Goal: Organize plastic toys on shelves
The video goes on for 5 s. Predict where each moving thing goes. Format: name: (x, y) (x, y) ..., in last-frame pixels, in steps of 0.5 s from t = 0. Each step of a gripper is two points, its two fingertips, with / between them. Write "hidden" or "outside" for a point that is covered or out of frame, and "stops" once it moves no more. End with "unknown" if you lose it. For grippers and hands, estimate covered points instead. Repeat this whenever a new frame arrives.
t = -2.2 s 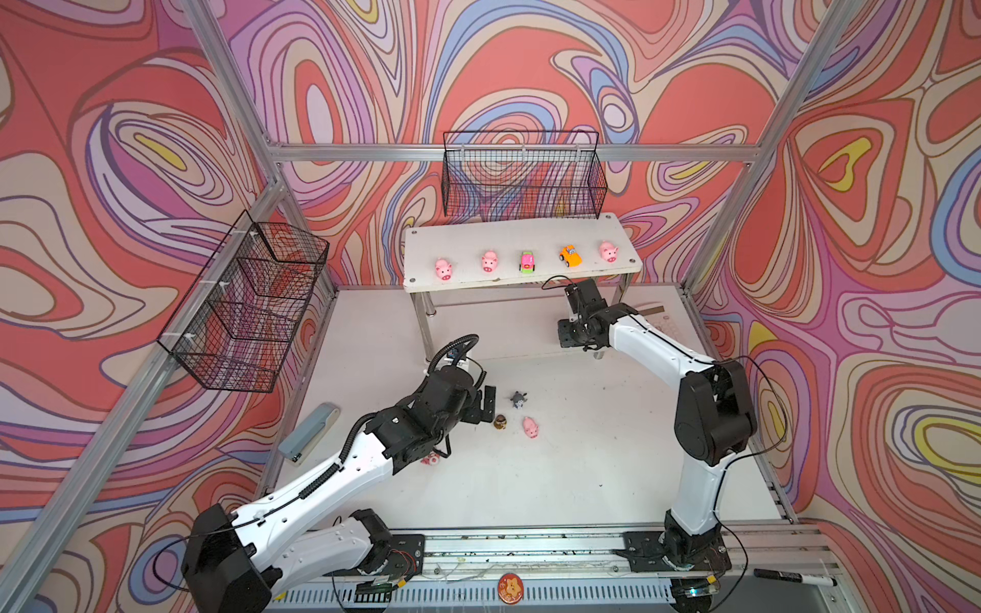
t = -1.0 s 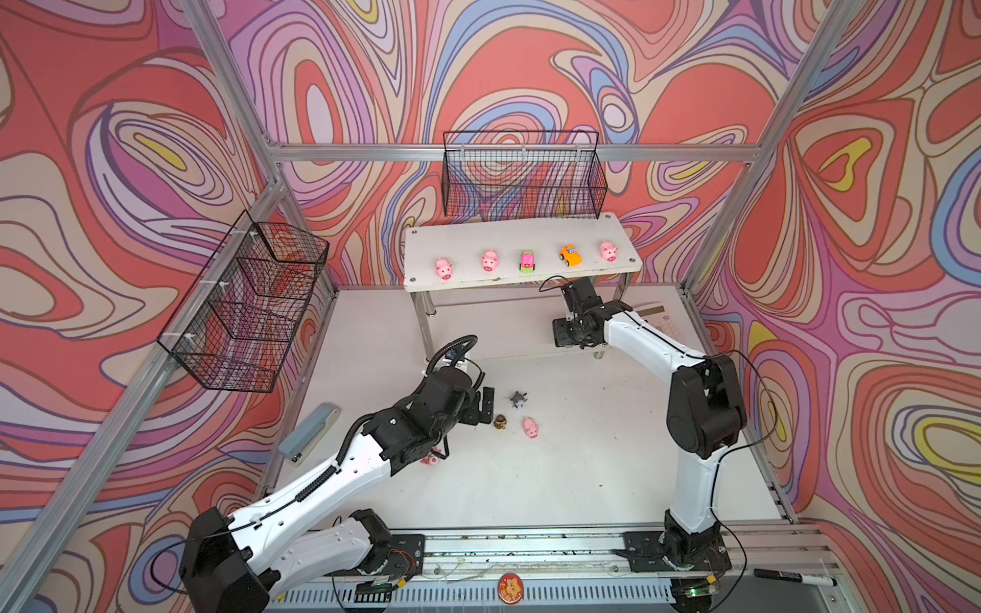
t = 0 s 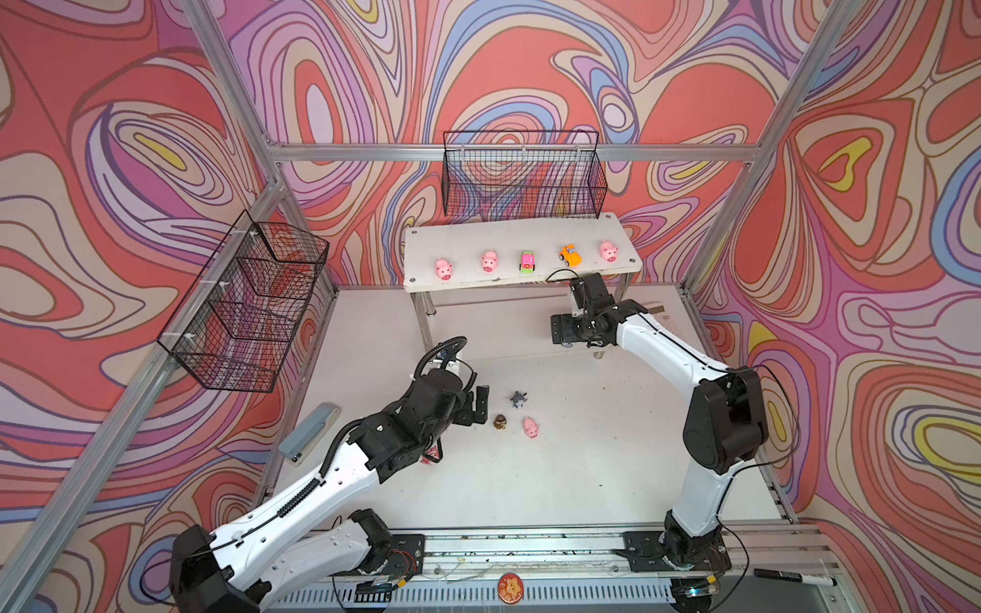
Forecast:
robot's left gripper: (446, 382)/(488, 389) (439, 390)/(481, 395) (455, 417)/(494, 424) (465, 433)/(501, 438) (471, 428)/(505, 428) (479, 426)/(510, 425) (487, 424)/(518, 423) (485, 426)/(515, 425) (489, 422)/(516, 422) stops
robot's right gripper: (553, 332)/(586, 329) (562, 340)/(597, 339) (576, 383)/(612, 382) (585, 405)/(621, 407) (586, 399)/(622, 401) (585, 394)/(622, 395) stops

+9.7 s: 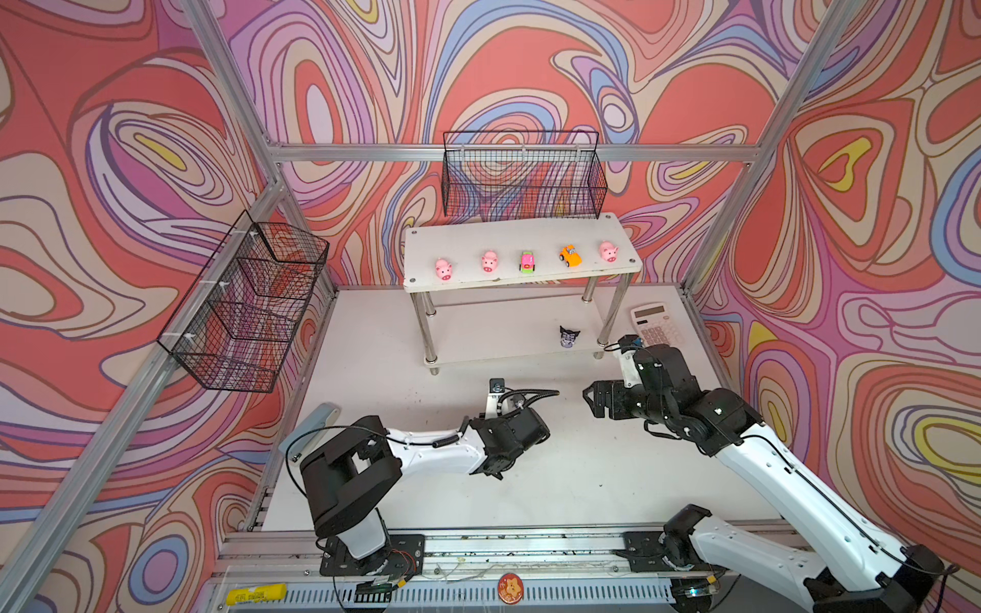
robot's left gripper: (489, 415)/(502, 415) (502, 390)/(515, 391) (506, 367)/(519, 367) (518, 355)/(531, 355) (529, 346)/(542, 347) (527, 347)/(539, 347) (533, 342)/(545, 342) stops
robot's right gripper: (584, 394)/(621, 391) (586, 392)/(622, 390) (589, 424)/(623, 427) (593, 417)/(626, 422) (598, 414)/(632, 420) stops

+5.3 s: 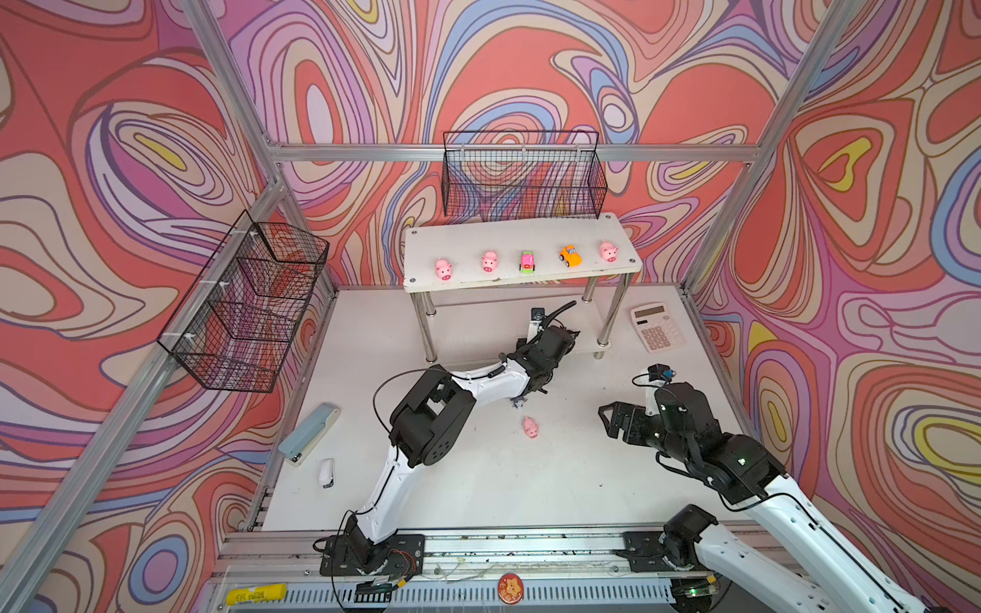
robot's left gripper: (528, 341)/(546, 341) (524, 340)/(548, 341) (521, 337)/(548, 338) (511, 352)/(541, 354) (452, 401)/(486, 398) (412, 437)/(446, 429) (413, 448)/(452, 435) (421, 454)/(457, 441) (419, 458)/(452, 445) (424, 454)/(446, 444) (421, 453)/(439, 445)
robot's right gripper: (600, 410)/(635, 416) (599, 410)/(635, 416) (600, 410)/(635, 416) (602, 408)/(637, 413) (597, 402)/(631, 406) (584, 400)/(616, 403) (575, 400)/(605, 401) stops

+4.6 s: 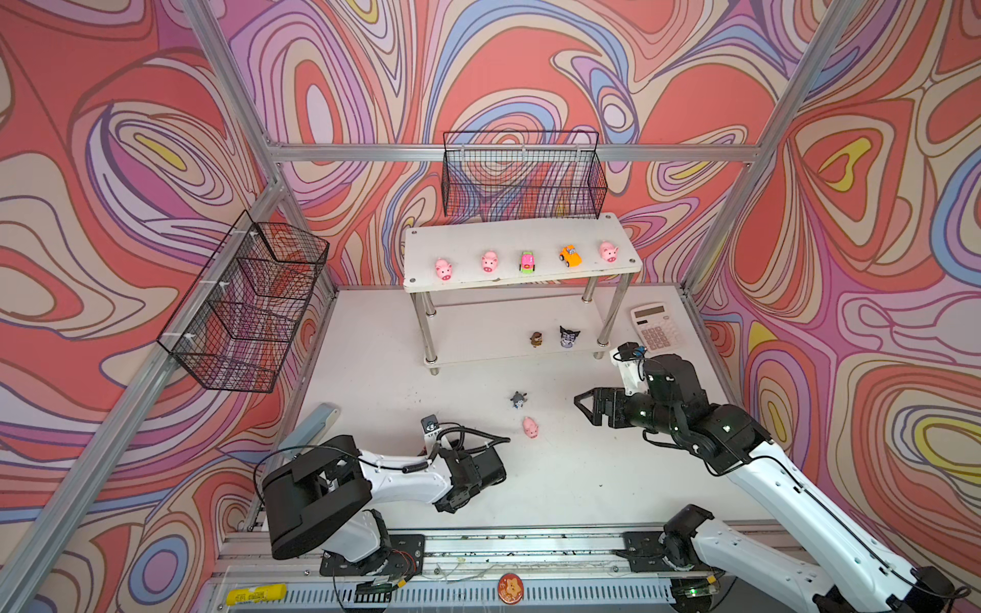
robot's left gripper: (424, 453)/(446, 444) (421, 452)/(439, 445) (422, 450)/(438, 445) (435, 435)/(451, 430) (456, 401)/(472, 397) (479, 371)/(495, 368) (490, 355)/(505, 354) (494, 346)/(508, 345) (500, 341)/(514, 340) stops
robot's right gripper: (575, 400)/(607, 399) (576, 402)/(608, 401) (577, 401)/(608, 400) (578, 400)/(610, 399) (582, 399)/(614, 398) (586, 403)/(618, 403) (590, 406)/(624, 406) stops

